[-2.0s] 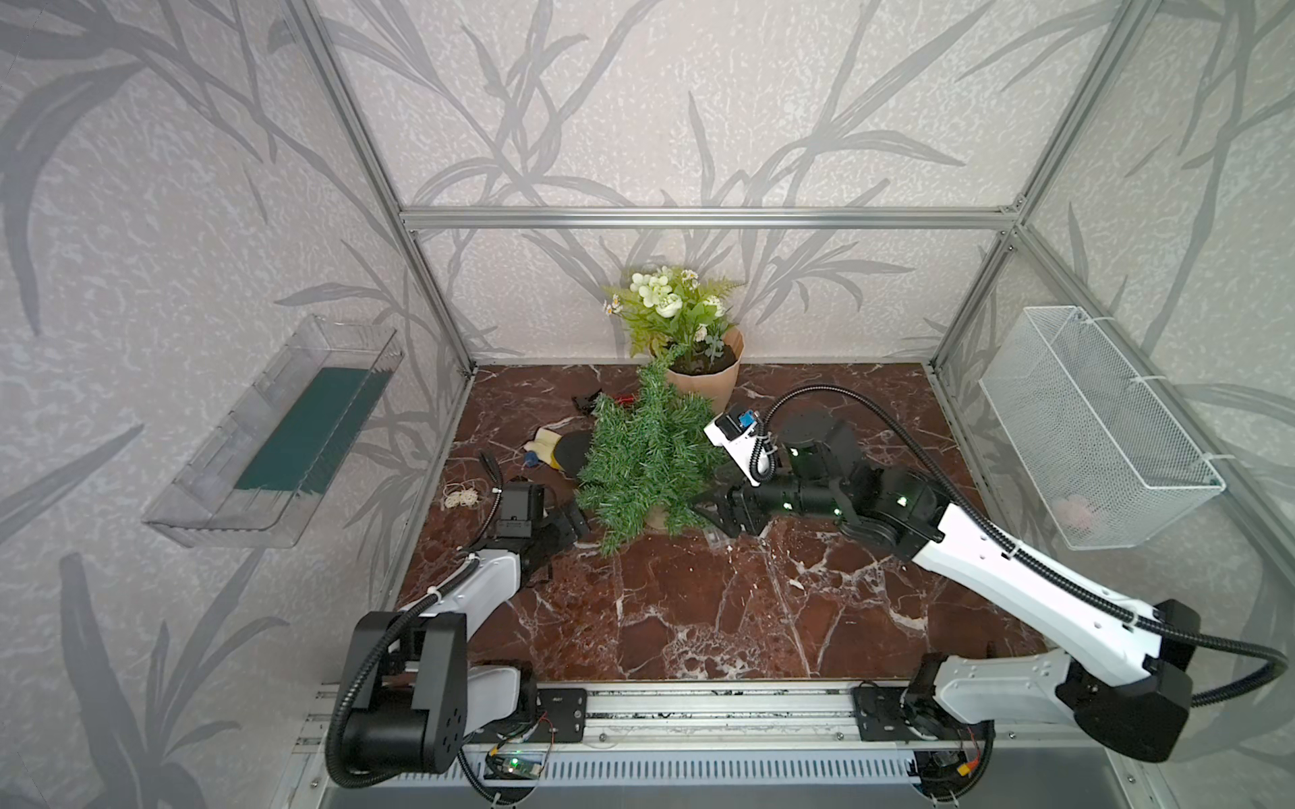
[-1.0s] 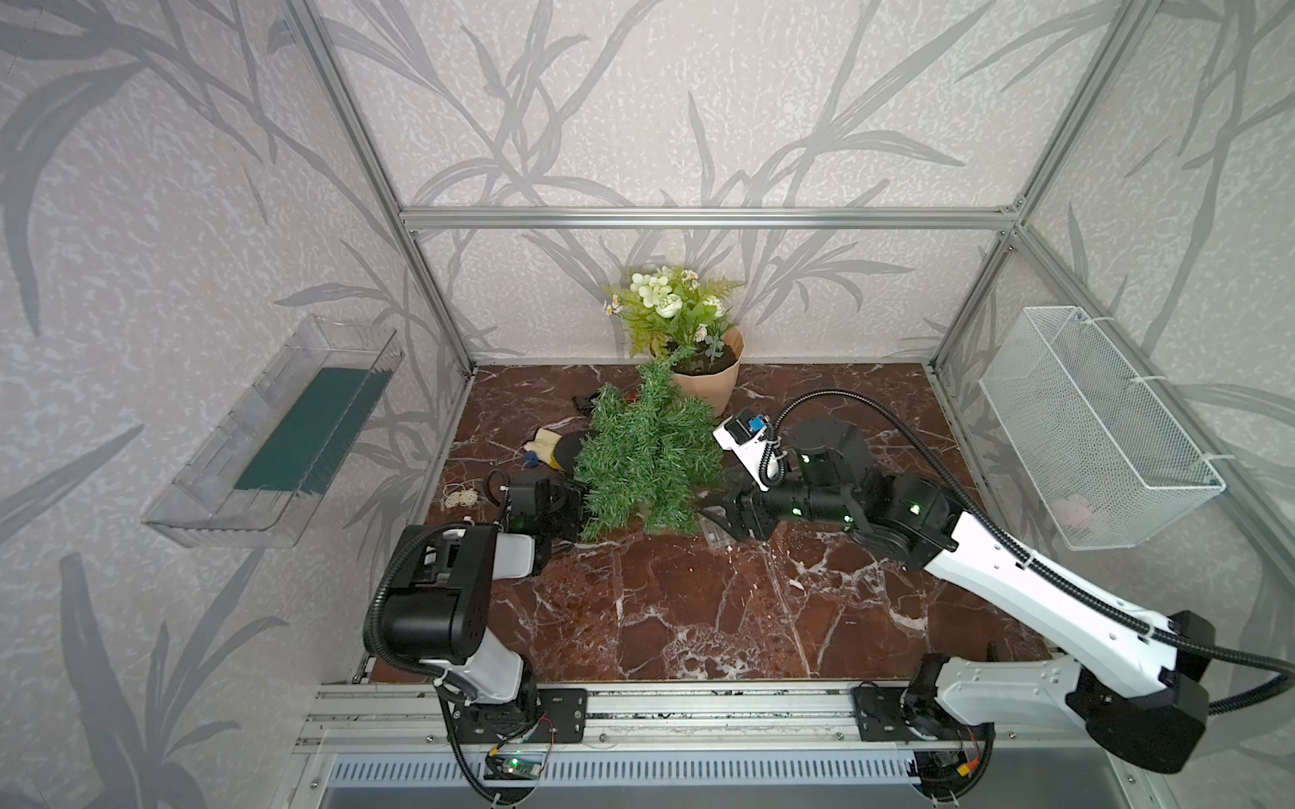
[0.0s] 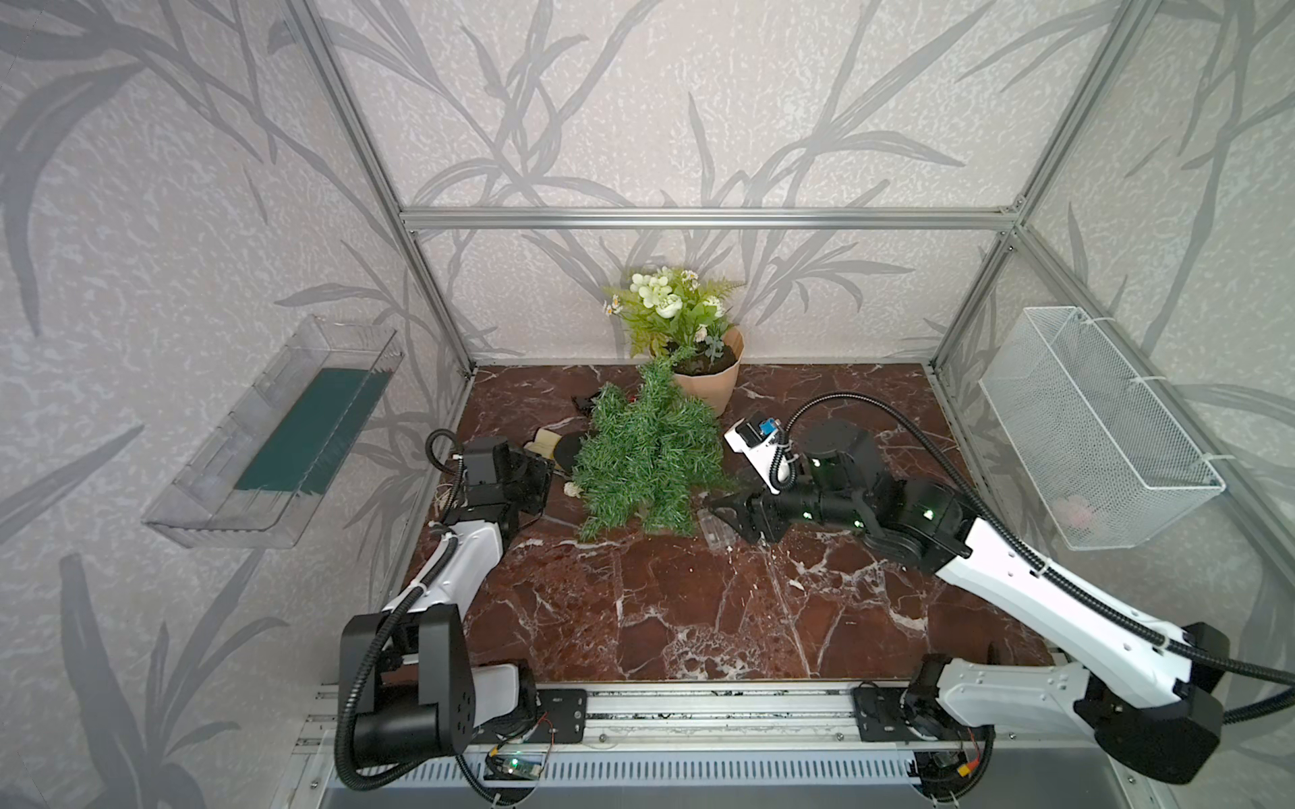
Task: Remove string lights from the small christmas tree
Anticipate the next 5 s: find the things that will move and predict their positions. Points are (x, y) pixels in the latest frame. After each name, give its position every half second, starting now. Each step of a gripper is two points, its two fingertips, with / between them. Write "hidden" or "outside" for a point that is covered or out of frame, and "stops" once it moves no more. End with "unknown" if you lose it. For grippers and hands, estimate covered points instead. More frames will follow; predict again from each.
string lights with rattan balls: (579, 491) (563, 473) (561, 446) (575, 425) (597, 413) (613, 404) (622, 403) (636, 402) (651, 407) (672, 415) (695, 422)
left gripper: (552, 467)/(552, 475) (538, 415)/(538, 421) (557, 337)/(557, 343) (595, 287)/(595, 293) (633, 261)/(633, 267) (660, 263)/(660, 269) (676, 259)/(676, 265) (691, 264)/(691, 271) (684, 275)/(684, 284) (669, 280)/(670, 297) (639, 316)/(641, 339)
right gripper: (706, 502)/(720, 526) (720, 502)/(732, 524) (722, 449)/(734, 472) (692, 388)/(702, 407) (662, 366)/(672, 386) (664, 358)/(672, 374) (676, 352)/(682, 363) (686, 347)/(692, 359) (704, 349)/(709, 359) (740, 331)/(742, 340) (794, 329)/(796, 337)

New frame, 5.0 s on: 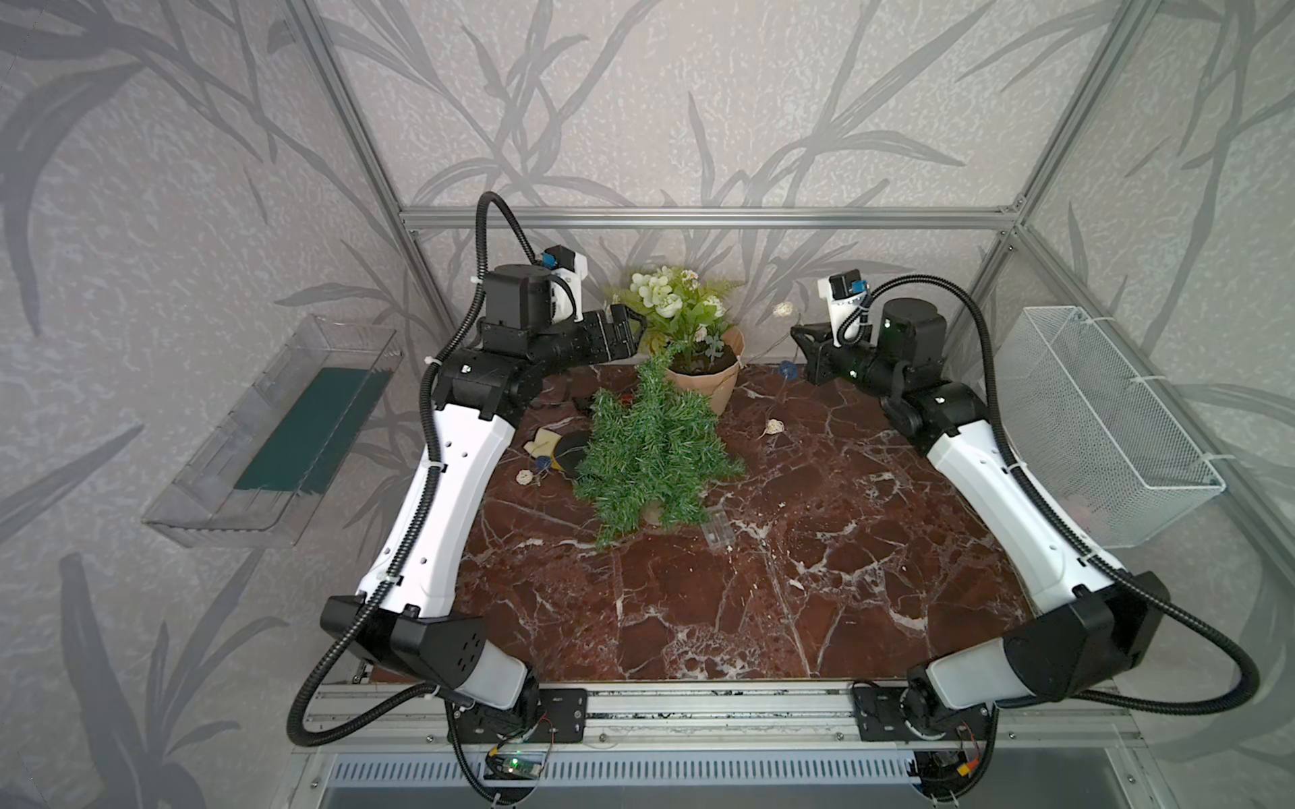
string lights with rattan balls: (694, 421) (708, 435) (712, 459) (703, 468) (695, 475) (692, 477) (692, 477) (692, 477) (693, 474) (702, 462) (711, 451)
left gripper: (639, 313)/(641, 336) (627, 354)/(629, 378) (611, 382)/(613, 411) (588, 412)/(593, 442) (554, 438)/(563, 470) (544, 455)/(543, 487) (549, 462)/(533, 492) (550, 460)/(528, 487) (559, 441)/(547, 461) (608, 397)/(601, 413) (657, 352)/(654, 365)
right gripper: (791, 328)/(793, 336) (834, 350)/(836, 360) (822, 407)/(822, 419) (807, 440)/(811, 454) (799, 464)/(804, 481) (794, 476)/(800, 495) (793, 480)/(799, 501) (792, 484)/(799, 504) (790, 483)/(799, 503) (783, 463)/(794, 485) (775, 442)/(789, 467)

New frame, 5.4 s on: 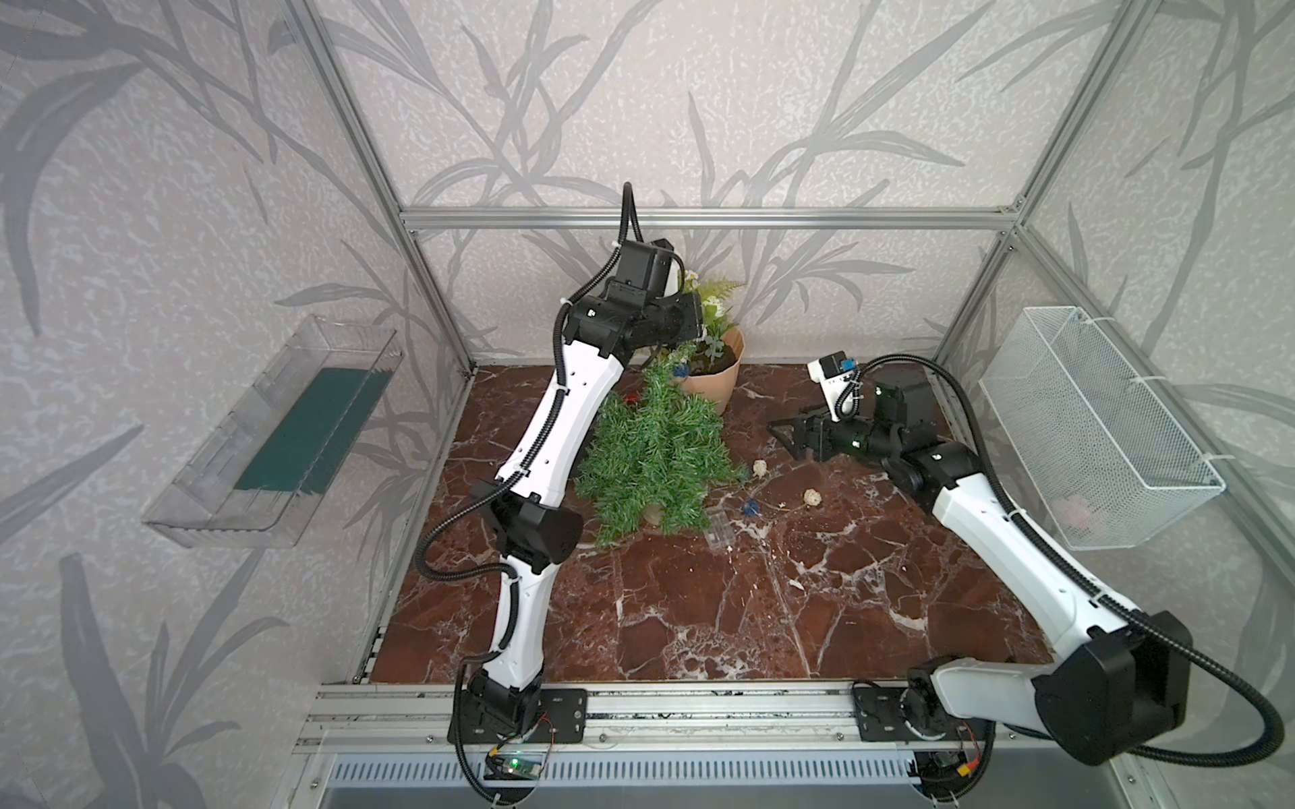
string lights with rattan balls: (718, 441) (736, 441) (751, 445) (751, 445) (754, 470) (755, 479) stops
left gripper: (700, 313)/(700, 324) (735, 313)/(735, 322) (745, 309)/(745, 318) (757, 309)/(757, 318) (773, 324)/(773, 335) (716, 311)/(717, 332) (625, 366)/(628, 396) (587, 440)/(593, 471) (577, 490)/(586, 518) stops
right gripper: (769, 425)/(785, 451) (751, 390)/(771, 419) (716, 362)/(732, 388) (749, 358)/(755, 372) (804, 384)/(811, 405) (794, 408)/(798, 431) (772, 447)/(774, 468) (754, 483)/(757, 506) (726, 510)/(732, 536) (720, 495)/(722, 523) (737, 477)/(737, 500)

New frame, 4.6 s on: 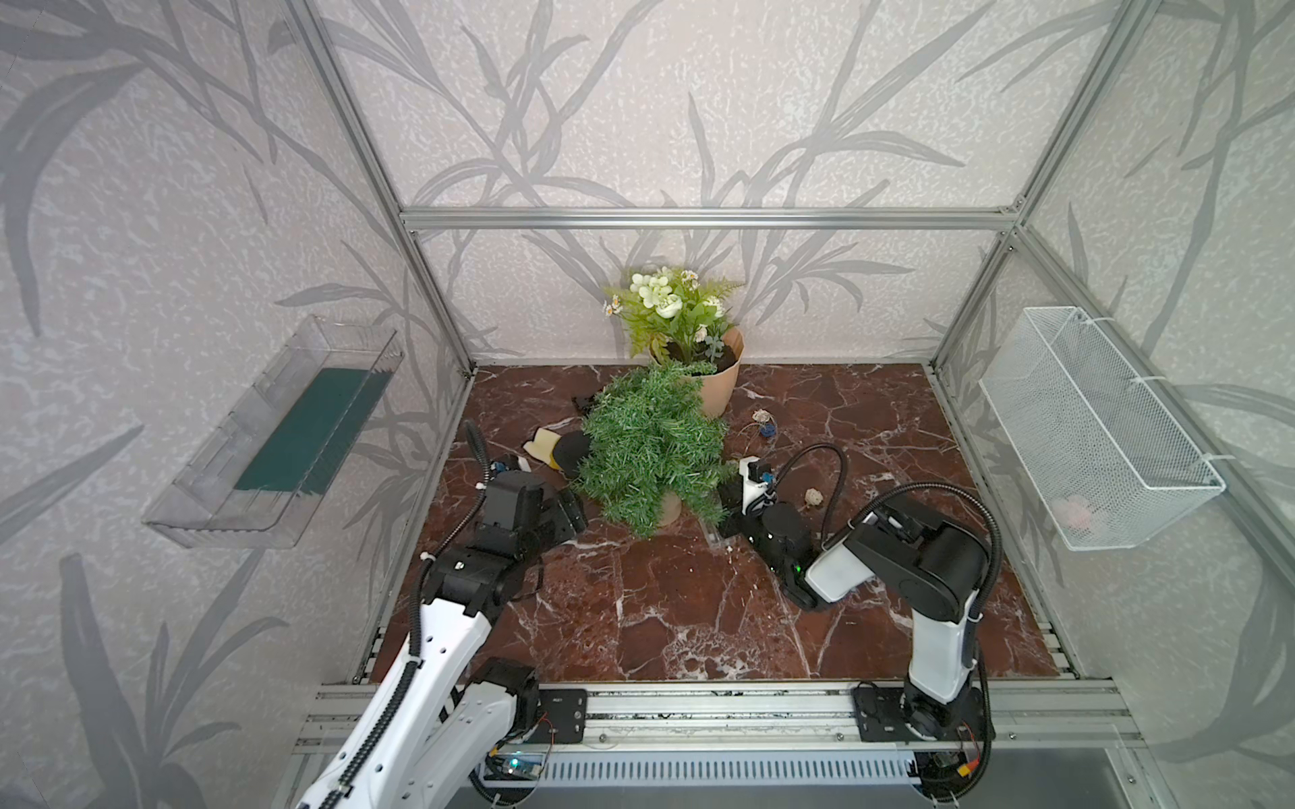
string lights with rattan balls: (757, 481) (761, 481) (765, 481) (765, 481) (771, 481) (778, 475) (796, 453) (797, 455) (797, 457) (815, 460) (842, 475)
right gripper: (720, 489)/(720, 518) (741, 473)/(741, 496) (799, 449)/(794, 470) (769, 500)/(775, 518) (711, 528)/(721, 550) (729, 523)/(734, 543) (795, 478)/(797, 497) (762, 444)/(764, 466) (750, 432)/(753, 451) (808, 441)/(816, 460) (820, 450)/(821, 470)

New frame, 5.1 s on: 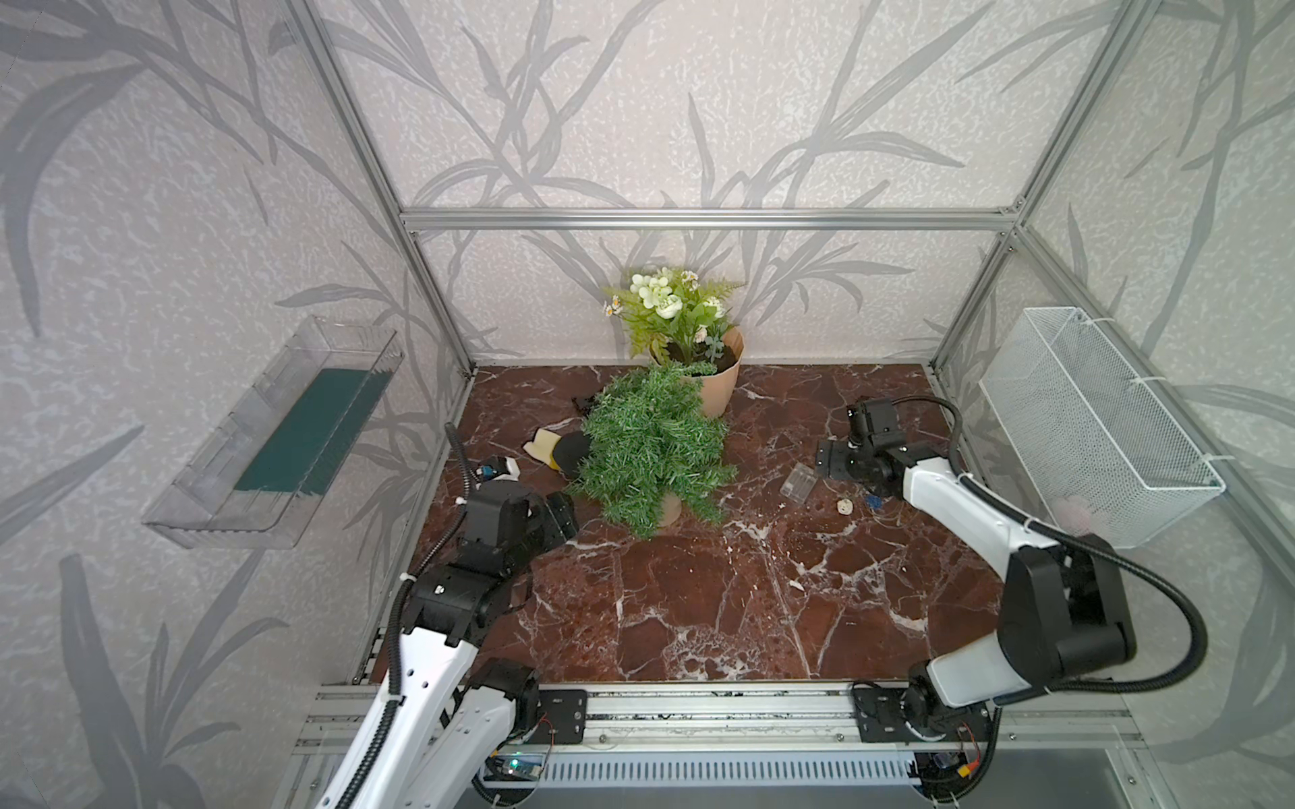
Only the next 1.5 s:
right gripper: (822, 451)/(822, 471) (822, 498)/(826, 522) (817, 497)/(821, 518) (822, 487)/(823, 508)

